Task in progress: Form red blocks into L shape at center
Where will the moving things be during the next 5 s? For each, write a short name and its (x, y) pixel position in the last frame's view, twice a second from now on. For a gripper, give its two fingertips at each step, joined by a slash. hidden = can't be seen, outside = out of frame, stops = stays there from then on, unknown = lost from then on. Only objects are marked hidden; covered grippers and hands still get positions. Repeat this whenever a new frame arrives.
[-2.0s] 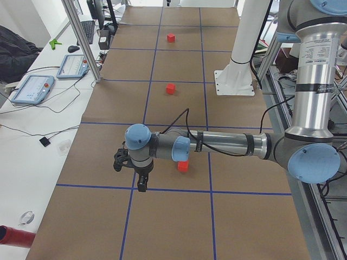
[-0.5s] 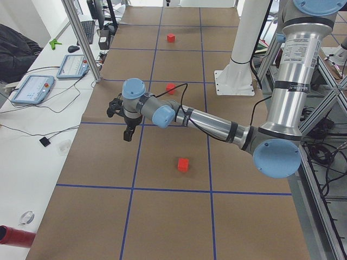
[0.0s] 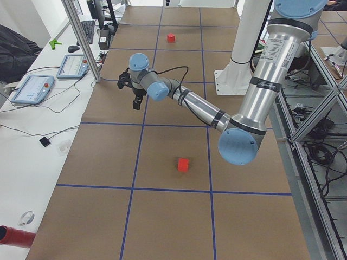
red cube block: hidden hidden hidden (170, 89) (170, 89) (170, 89) (170, 88) (167, 79) (163, 78) (159, 77) (160, 78)
robot's left gripper: (138, 109)/(144, 97) (154, 89)/(159, 78) (163, 85)/(167, 76) (164, 87)/(168, 78) (166, 89)/(170, 80) (168, 92)/(172, 84) (170, 92)/(173, 85) (167, 84)/(169, 79) (161, 79)/(162, 74) stops

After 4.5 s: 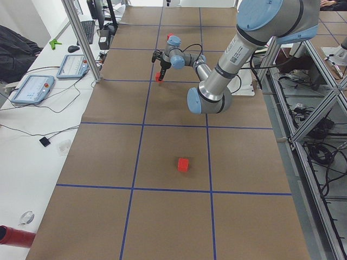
robot's left gripper: (160, 81)/(161, 76) (160, 80)/(161, 76) (160, 81)/(161, 77) (160, 82)/(161, 76) (155, 75)/(157, 67) (143, 76)/(144, 67) (136, 100)/(140, 89) (140, 112)/(144, 100) stops
robot's right gripper: (169, 6)/(170, 3) (169, 6)/(170, 3) (168, 6)/(170, 3) (168, 6)/(169, 2) (167, 7)/(168, 4) (168, 11)/(167, 8) (166, 19)/(166, 15) (166, 31)/(165, 25) (169, 35)/(166, 29) (172, 36)/(166, 31) (173, 38)/(167, 34)

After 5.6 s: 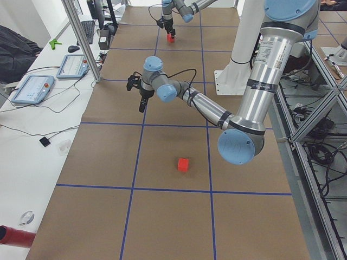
red cube block: (171, 38) (169, 37) (169, 45) (169, 54) (171, 70) (170, 73) (169, 75) (167, 77) stops
robot's left gripper: (142, 112)/(146, 100) (143, 111)/(147, 99) (144, 115)/(148, 102) (146, 121)/(150, 108) stops
robot's right gripper: (173, 39)/(169, 35) (172, 38)/(168, 36) (166, 41)/(162, 39) (171, 57)/(169, 54) (172, 72)/(171, 68) (173, 77)/(173, 73) (170, 80)/(170, 76) (168, 80)/(168, 76) stops

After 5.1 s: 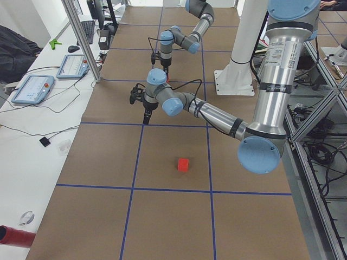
robot's left gripper: (145, 123)/(149, 111) (145, 123)/(149, 111) (147, 127)/(151, 114) (162, 145)/(165, 131) (173, 167)/(175, 152) (174, 172)/(176, 157) (178, 170)/(179, 155) (180, 169)/(183, 155) (181, 171)/(184, 157) (181, 172)/(183, 158) (181, 170)/(182, 161)
robot's right gripper: (166, 80)/(166, 75) (166, 81)/(165, 73) (162, 78)/(162, 71) (152, 67)/(153, 60) (149, 59)/(151, 53) stops

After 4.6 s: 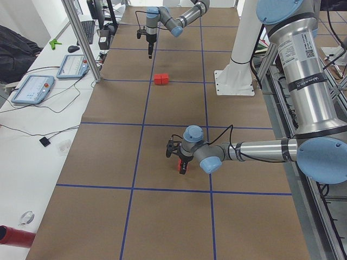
red cube block: (183, 165) (180, 158) (176, 150) (164, 130) (153, 111) (152, 97) (151, 87) (152, 86) (153, 84) stops
robot's left gripper: (181, 172)/(183, 158) (181, 169)/(182, 161) (175, 155)/(176, 147) (162, 128)/(161, 121) (152, 114)/(148, 109) (154, 101)/(147, 97) (154, 87)/(147, 86) (154, 87)/(147, 87) (158, 86)/(151, 86) stops
robot's right gripper: (151, 59)/(152, 53) (151, 59)/(152, 53) (151, 57)/(152, 52) (151, 50)/(151, 44) (151, 39)/(151, 34) (153, 34)/(152, 29) (155, 33)/(154, 28) stops

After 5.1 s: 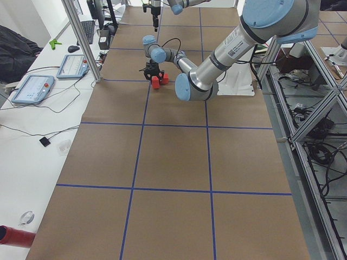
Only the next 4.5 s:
robot's left gripper: (160, 84)/(153, 84) (161, 84)/(154, 84) (162, 84)/(153, 84) (162, 83)/(151, 83) (159, 86)/(146, 86) (148, 90)/(137, 87) (127, 109)/(122, 100) (120, 137)/(122, 125) (121, 166)/(128, 151) (134, 185)/(141, 168)
robot's right gripper: (156, 32)/(155, 27) (156, 32)/(155, 27) (156, 32)/(155, 27) (156, 31)/(154, 27) (155, 29)/(154, 24) (154, 28)/(152, 23) (151, 25)/(151, 20) (155, 19)/(154, 14) (163, 13)/(162, 8) (166, 11)/(166, 7)

